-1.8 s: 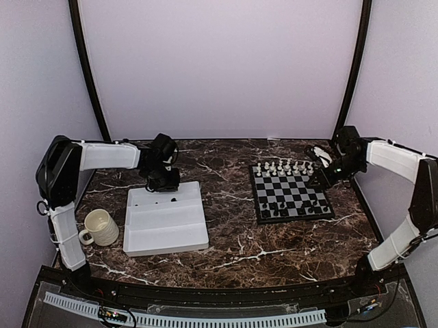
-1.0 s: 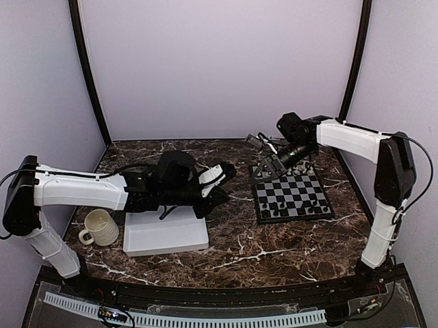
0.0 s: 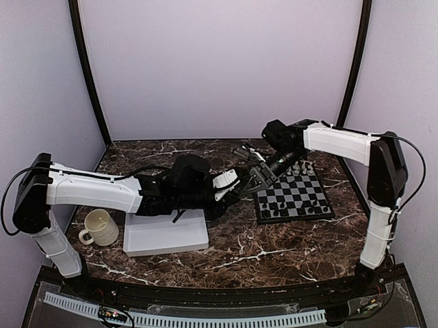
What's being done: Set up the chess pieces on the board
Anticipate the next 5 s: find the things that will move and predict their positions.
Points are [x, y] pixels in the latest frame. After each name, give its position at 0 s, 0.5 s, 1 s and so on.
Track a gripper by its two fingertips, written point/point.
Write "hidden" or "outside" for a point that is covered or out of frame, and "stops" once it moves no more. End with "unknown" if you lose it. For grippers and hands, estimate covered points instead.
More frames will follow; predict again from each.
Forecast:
black pawn: hidden hidden [245, 191] [286, 188] [297, 195] [299, 203] stops
robot's left gripper: [236, 195]/[238, 199] [236, 196]/[238, 200] [231, 189]/[237, 201] [225, 188]/[232, 200] [225, 188]/[232, 200] [224, 187]/[232, 200] [224, 188]/[231, 200] [220, 186]/[228, 198] [172, 176]/[182, 180] [168, 193]/[175, 197] [169, 199]/[173, 201]
robot's right gripper: [240, 194]/[240, 194] [239, 194]/[239, 194] [245, 191]/[245, 191] [291, 184]/[292, 184] [299, 191]/[300, 190] [300, 200]/[301, 199] [300, 202]/[301, 201] [299, 204]/[303, 200] [298, 191]/[303, 187] [293, 186]/[298, 182] [291, 191]/[296, 187]

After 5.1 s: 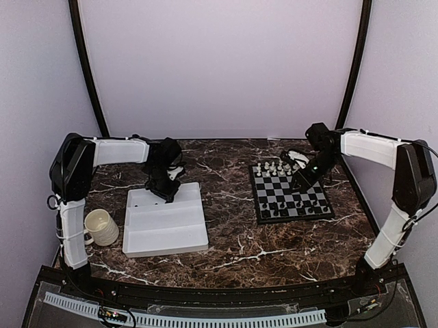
black knight: [168, 201] [158, 201] [158, 201] [158, 201] [157, 202] [157, 202] [157, 202] [156, 203] [154, 203] [154, 203] [157, 195]
robot's left gripper: [169, 200]/[171, 201] [165, 194]/[165, 194] [153, 192]/[160, 192] [151, 197]/[158, 196] [154, 200]/[160, 199] [155, 201]/[158, 200] [152, 196]/[157, 197] [155, 200]/[161, 203] [154, 204]/[156, 205] [153, 199]/[154, 199] [155, 192]/[156, 192]
robot's right gripper: [291, 191]/[295, 187] [289, 187]/[294, 183] [287, 189]/[291, 185] [287, 190]/[291, 186] [286, 191]/[291, 187] [285, 193]/[289, 189] [284, 193]/[288, 189] [284, 193]/[288, 189] [283, 194]/[287, 190] [282, 195]/[286, 191] [277, 189]/[281, 185]

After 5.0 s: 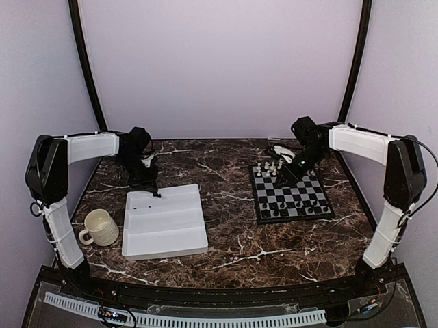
black knight: [157, 195] [163, 190] [170, 186] [175, 185] [176, 185] [180, 185] [216, 165] hidden hidden hidden hidden
robot's left gripper: [156, 192]/[157, 191] [162, 186]/[163, 186] [166, 183]/[166, 183] [173, 183]/[174, 182] [174, 183]/[175, 182] [177, 182]/[178, 182] [177, 164]/[181, 162] [163, 151]/[173, 150] [161, 160]/[171, 157] stops
robot's right gripper: [276, 187]/[280, 183] [207, 167]/[212, 167] [182, 187]/[187, 190] [178, 183]/[181, 186] [179, 184]/[181, 186] [180, 185]/[181, 186] [200, 182]/[201, 182] [282, 167]/[283, 166] [329, 195]/[329, 193] [326, 202]/[326, 200] [322, 206]/[322, 205]

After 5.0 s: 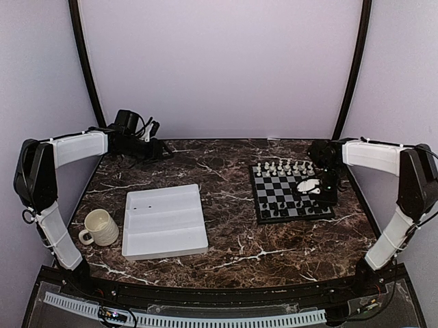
black pawn: [150, 207] [150, 207] [150, 207] [150, 207] [150, 207] [150, 207] [158, 207] [166, 207] stops
robot's left gripper: [164, 159]/[173, 156] [165, 160]/[174, 156] [165, 160]/[175, 157] [165, 162]/[175, 158] [161, 179]/[174, 182] [146, 201]/[161, 201] [160, 209]/[174, 204] [182, 202]/[194, 197] [188, 204]/[197, 201] [191, 207]/[194, 207] [186, 178]/[186, 178]
robot's right gripper: [322, 207]/[322, 205] [320, 208]/[320, 206] [319, 209]/[320, 206] [320, 210]/[321, 205] [313, 188]/[315, 181] [300, 189]/[302, 183] [295, 195]/[297, 189] [288, 192]/[291, 187] [289, 187]/[292, 181] [296, 187]/[299, 181] [294, 173]/[298, 166]

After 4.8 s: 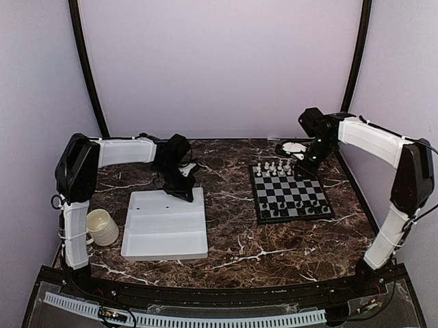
black pawn: [167, 208] [167, 208] [167, 208] [167, 208] [167, 208] [167, 207] [171, 200] [210, 192] [249, 187] [259, 193] [261, 197]
robot's left gripper: [191, 200]/[192, 200] [158, 163]/[175, 167] [155, 177]/[167, 176] [158, 199]/[167, 198] [161, 205]/[169, 204] [165, 208]/[170, 207] [168, 205]/[170, 204] [197, 176]/[199, 176] [249, 186]/[250, 186] [257, 193]/[259, 193] [259, 192]/[266, 191]
robot's right gripper: [296, 179]/[299, 173] [283, 144]/[298, 129] [259, 139]/[270, 133] [257, 159]/[268, 152] [257, 163]/[268, 155] [257, 165]/[268, 157] [258, 164]/[269, 155] [277, 163]/[286, 154] [303, 169]/[312, 158] [301, 178]/[310, 168] [299, 182]/[307, 173]

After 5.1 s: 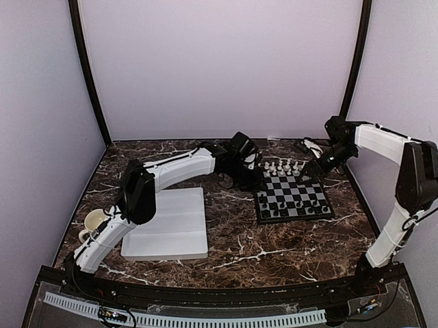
black pawn: [262, 197] [262, 198] [262, 198] [262, 198] [262, 198] [262, 198] [275, 195] [314, 191] [319, 196] [322, 201] [322, 202]
robot's left gripper: [259, 191]/[267, 190] [212, 147]/[222, 146] [175, 146]/[190, 145] [164, 137]/[179, 135] [167, 140]/[182, 138] [168, 140]/[182, 138] [169, 140]/[183, 138] [174, 139]/[188, 137] [176, 140]/[189, 137] stops
robot's right gripper: [298, 183]/[307, 174] [288, 163]/[294, 155] [261, 181]/[264, 171] [255, 192]/[259, 180] [260, 198]/[262, 190] [261, 196]/[262, 193] [273, 192]/[274, 191] [317, 192]/[318, 191] [325, 196]/[326, 195] [324, 197]/[324, 196] [322, 200]/[324, 197]

